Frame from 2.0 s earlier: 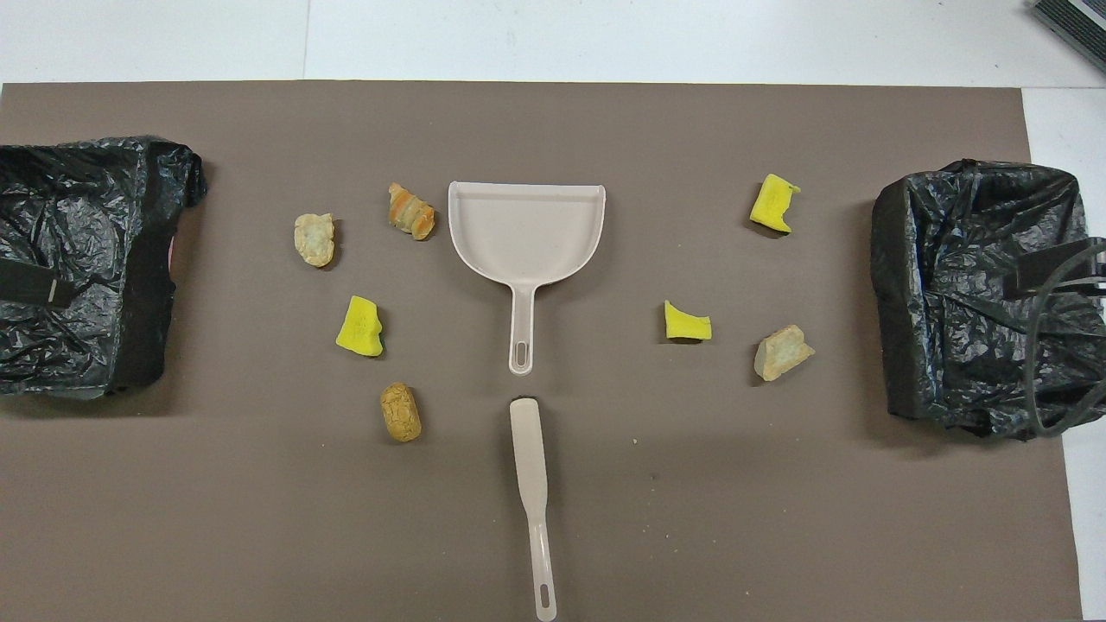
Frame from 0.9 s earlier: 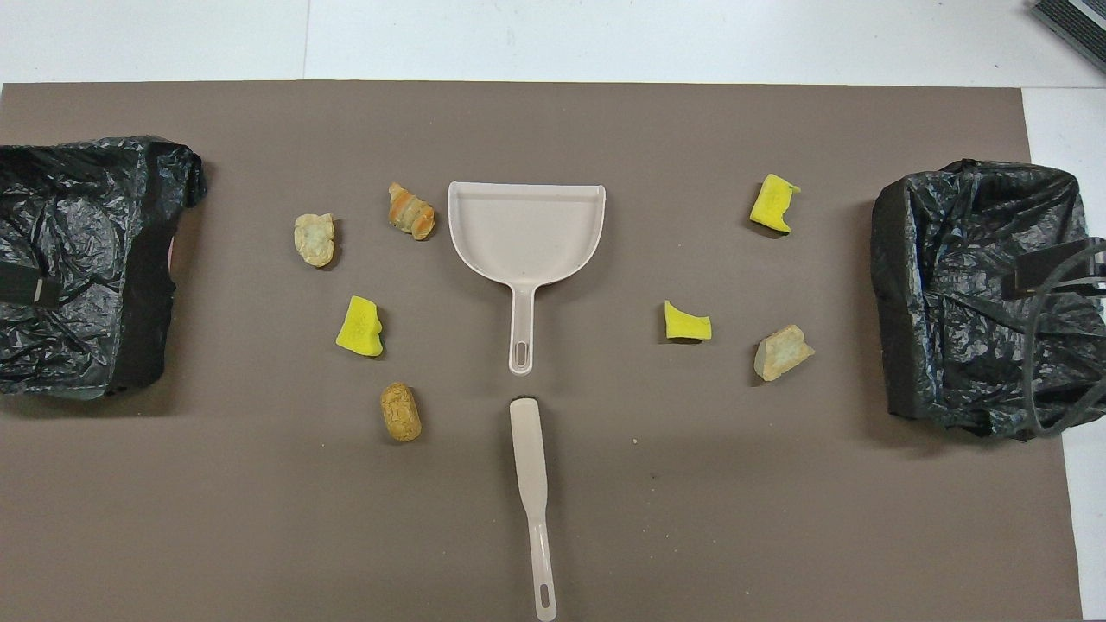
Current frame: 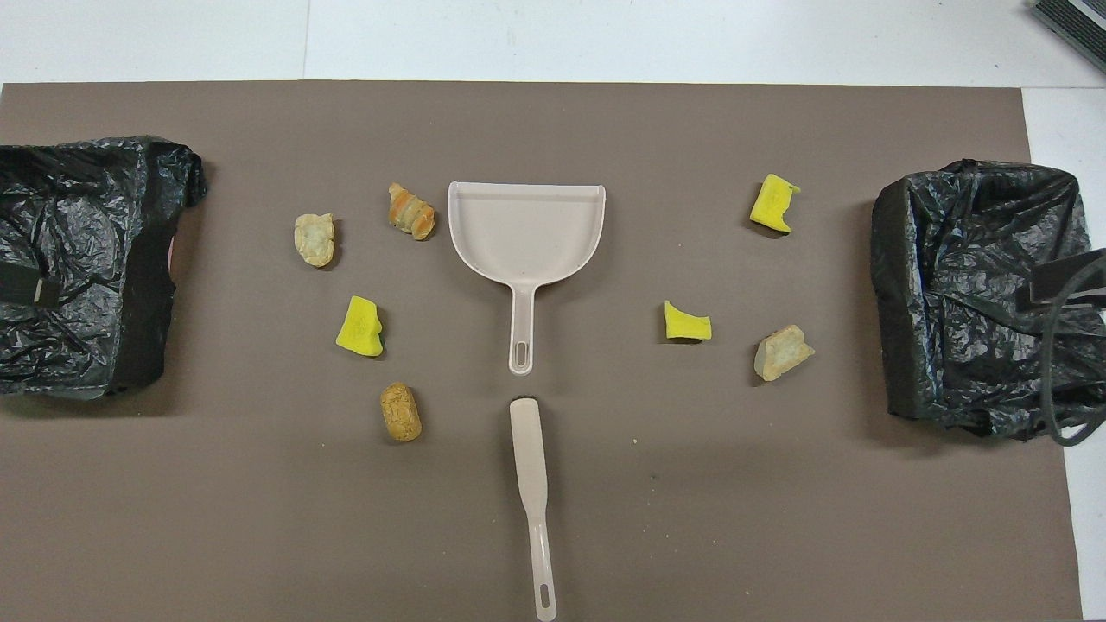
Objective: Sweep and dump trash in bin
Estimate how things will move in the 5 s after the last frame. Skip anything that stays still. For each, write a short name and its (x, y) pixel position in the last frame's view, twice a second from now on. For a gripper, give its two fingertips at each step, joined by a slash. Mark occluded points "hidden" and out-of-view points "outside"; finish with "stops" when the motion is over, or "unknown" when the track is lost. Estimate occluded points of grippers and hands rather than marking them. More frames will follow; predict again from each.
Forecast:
beige dustpan: (525, 252) (525, 252) (525, 252) (525, 252) (525, 252) (525, 252) (525, 252) (525, 253) (527, 254) (540, 254) (563, 245)
robot's left gripper: (46, 292)/outside (46, 292)/outside (46, 292)/outside (46, 292)/outside (49, 294)/outside (193, 322)/(87, 307) (340, 400)/(244, 392) (446, 462)/(360, 459) (455, 497)/(370, 498) (468, 507)/(386, 511) (512, 517)/(436, 524)
robot's right gripper: outside/(1027, 304) outside/(1039, 323) outside/(1014, 319) (1012, 284)/(923, 277) (867, 234)/(789, 215) (717, 222)/(646, 199) (621, 261)/(551, 246) (573, 320)/(508, 310) (557, 341)/(517, 337) (552, 335)/(531, 338) (615, 308)/(595, 318)

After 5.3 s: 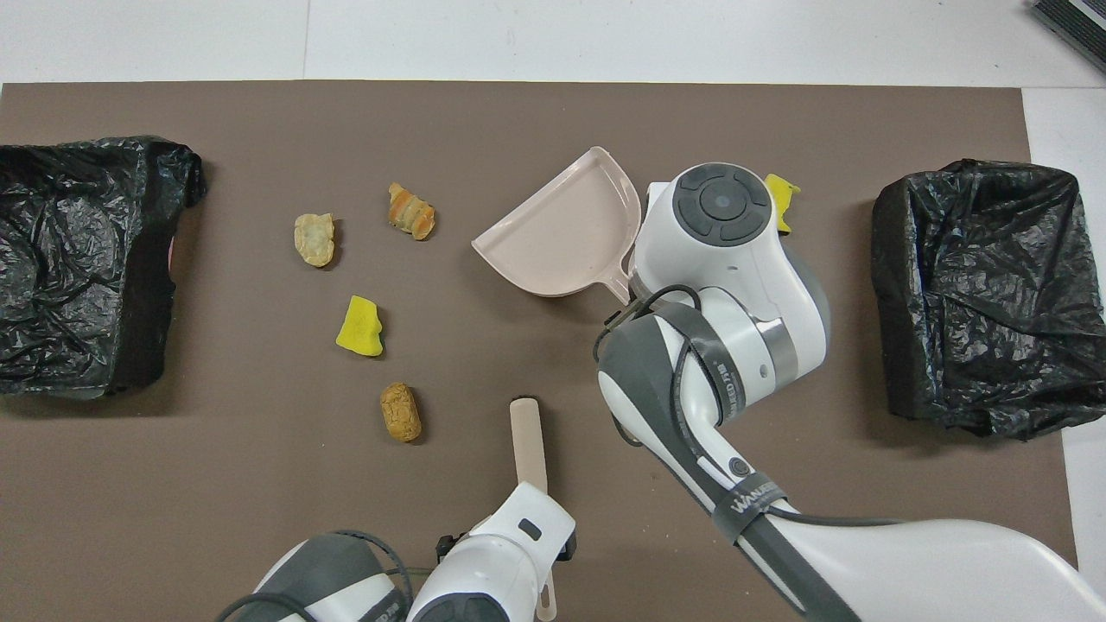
beige dustpan: (575, 240) (569, 290) (582, 321) (611, 300) (627, 297) (607, 322) (594, 348) (592, 353) stops
beige hand brush: (534, 505) (534, 505) (534, 505) (534, 506) (527, 511) (504, 499) (440, 451) (371, 422) (316, 409) (382, 420) (488, 435)
yellow sponge scrap: (359, 327) (359, 327) (359, 327) (359, 327) (359, 327) (359, 327) (359, 327) (359, 327) (359, 327) (409, 319) (487, 308)
robot's left gripper: (550, 522)/(480, 530) (559, 529)/(495, 535) (568, 547)/(505, 552) (555, 550)/(521, 553) (538, 558)/(520, 560) (485, 514)/(466, 517) (414, 465)/(395, 470) (354, 444)/(335, 451) (353, 449)/(334, 455) (427, 460)/(409, 464) (503, 475)/(485, 478)
robot's right gripper: (654, 305)/(637, 320) (672, 309)/(666, 330) (685, 311)/(684, 334) (717, 296)/(715, 318) (725, 297)/(725, 320) (697, 320)/(699, 342) (693, 326)/(696, 348) (687, 332)/(689, 354) stops

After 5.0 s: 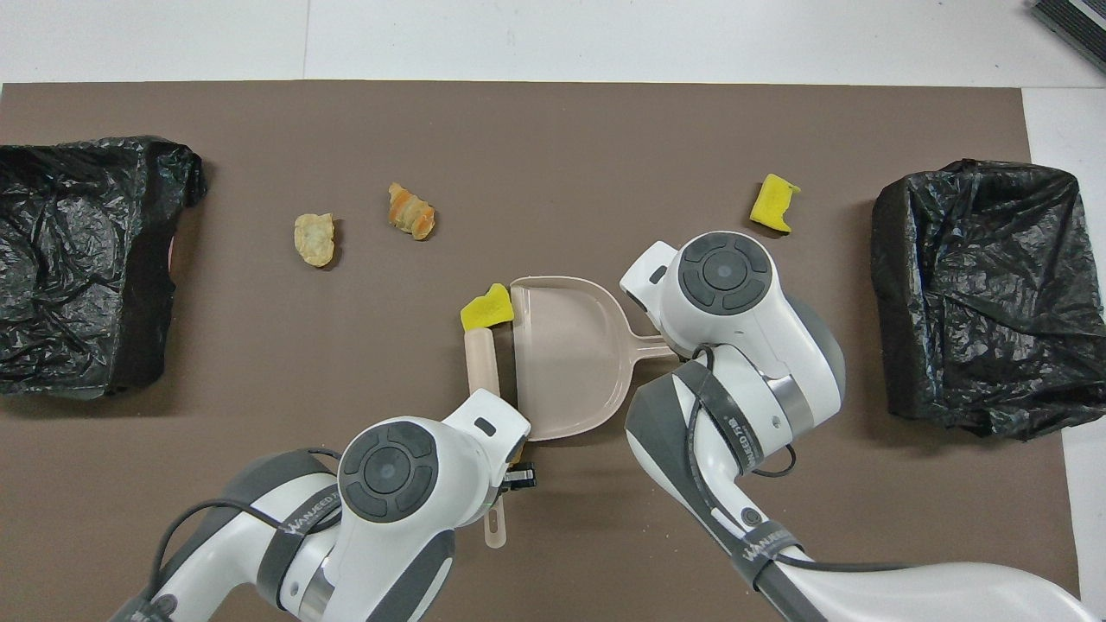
beige hand brush: (487, 435) (514, 425) (498, 444) (481, 466) (513, 469) (532, 457) (515, 431) (411, 331) (360, 259) (369, 237) (423, 282)
brown nugget: hidden hidden hidden (513, 418) (544, 413) (562, 407) stops
orange-striped bread piece: (410, 211) (410, 211) (410, 211) (410, 211) (410, 211) (410, 211) (410, 211) (410, 211) (410, 211) (419, 222) (459, 271)
robot's left gripper: (501, 475)/(482, 478) (532, 470)/(513, 474) (524, 481)/(507, 491) (507, 508)/(491, 519) (542, 507)/(525, 514) (554, 491)/(535, 495) (454, 413)/(435, 413) (361, 318)/(342, 316) (332, 270)/(315, 264) (348, 270)/(333, 262) (399, 325)/(386, 314)

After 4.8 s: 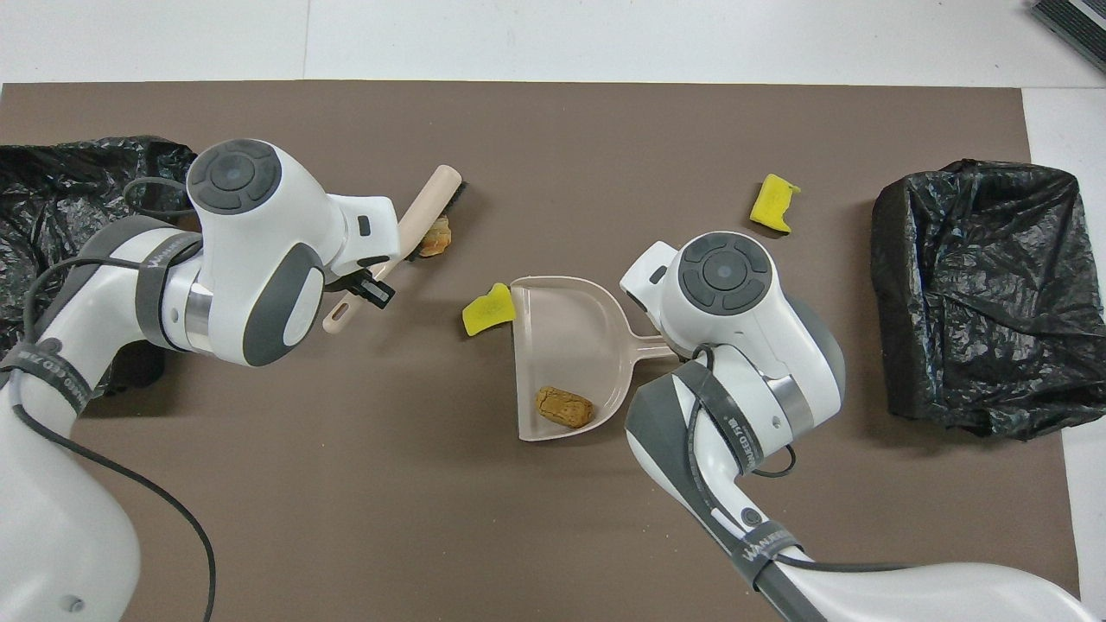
beige hand brush: (396, 247) (456, 324) (497, 338) (462, 326) (339, 269) (253, 242) (269, 266) (406, 338) (497, 385) (508, 386) (469, 394)
yellow sponge scrap: (489, 309) (513, 337) (547, 348) (548, 354) (548, 354) (548, 354) (548, 354) (556, 359) (596, 382) stops
orange-striped bread piece: (430, 235) (494, 314) (492, 312) (477, 314) (477, 314) (477, 314) (479, 314) (490, 320) (541, 344) (544, 344) (527, 344)
pale bread chunk: hidden (315, 238) (315, 238) (315, 238) hidden (315, 238) (341, 251) (459, 307) (558, 346) stops
robot's left gripper: (376, 291)/(362, 282) (432, 366)/(420, 355) (483, 400)/(467, 390) (460, 375)/(442, 369) (316, 305)/(297, 305) (222, 280)/(203, 280) (270, 317)/(252, 315) (405, 384)/(388, 378) (497, 432)/(479, 427) (519, 410)/(500, 409) (474, 446)/(453, 448)

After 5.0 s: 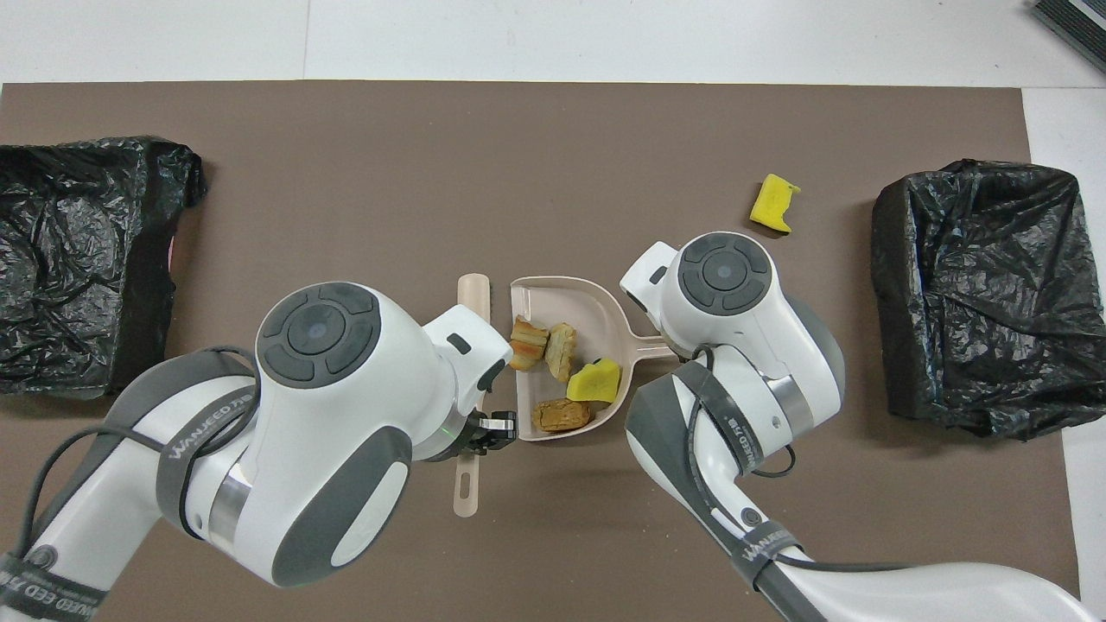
beige dustpan: (589, 356) (589, 356) (589, 356) (639, 323) (714, 297) (837, 284) (964, 290) (1067, 291) (1104, 281) (1104, 272) (1104, 257)
beige hand brush: (470, 392) (460, 457) (480, 504) (502, 554) (512, 566) stops
yellow sponge scrap: (594, 382) (594, 382) (594, 382) (646, 351) (723, 326) (843, 314) (966, 323) (1065, 325) (1084, 312) (1079, 301) (1079, 289)
brown nugget: (562, 415) (562, 415) (562, 415) (610, 385) (686, 364) (804, 355) (926, 362) (1025, 362) (1057, 349) (1030, 343) (1018, 337)
orange-striped bread piece: (527, 344) (527, 344) (527, 344) (574, 311) (642, 284) (756, 271) (879, 275) (980, 279) (984, 275) (966, 272) (966, 273)
pale bread chunk: (560, 351) (560, 351) (560, 351) (611, 318) (685, 293) (806, 282) (931, 292) (1035, 294) (1047, 283) (1010, 285) (993, 290)
robot's left gripper: (475, 445)/(455, 446) (474, 514)/(453, 516) (503, 573)/(484, 575) (520, 618)/(501, 620) outside (533, 620)/outside (561, 578)/(496, 584) (516, 451)/(445, 448) (417, 353)/(338, 342) (277, 288)/(181, 274) (167, 272)/(61, 260)
robot's right gripper: (686, 334)/(688, 356) (686, 334)/(688, 356) (690, 331)/(692, 353) (747, 303)/(749, 325) (825, 270)/(829, 294) (973, 253)/(978, 279) outside outside outside outside outside

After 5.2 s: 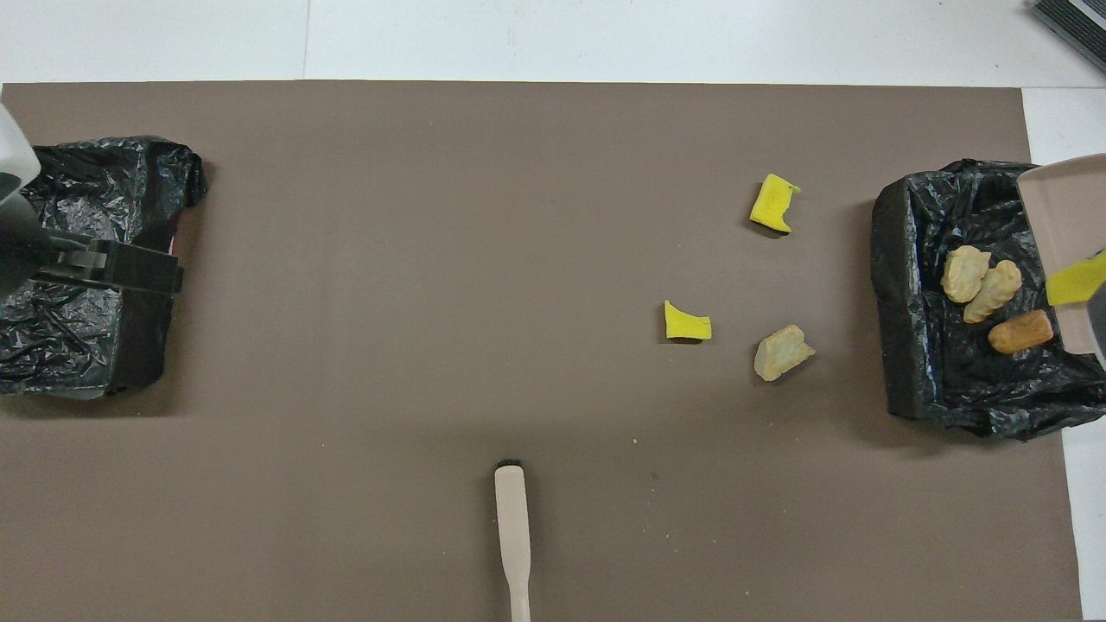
beige dustpan: (1104, 249) (1104, 256) (1104, 252) (1104, 253) (1104, 248) (1104, 239) (1104, 252) (1104, 257) (1075, 259) (940, 236) (826, 218)
yellow sponge scrap: (1078, 282) (1061, 285) (1054, 279) (1058, 277) (1066, 276) (1056, 270) (1037, 270) (1039, 261) (1037, 256) hidden hidden
pale bread chunk: (992, 290) (992, 290) (992, 290) (994, 292) (1004, 296) (1014, 301) (1014, 301) (1014, 299) (1014, 297) hidden hidden
robot's left gripper: (153, 260)/(47, 250) (127, 255)/(19, 246) (89, 255)/outside (99, 264)/outside (96, 286)/outside (95, 291)/outside (94, 291)/outside (93, 307)/outside stops
robot's right gripper: outside outside outside outside outside outside outside outside outside (1030, 311)/(1006, 329) (805, 324)/(780, 335)

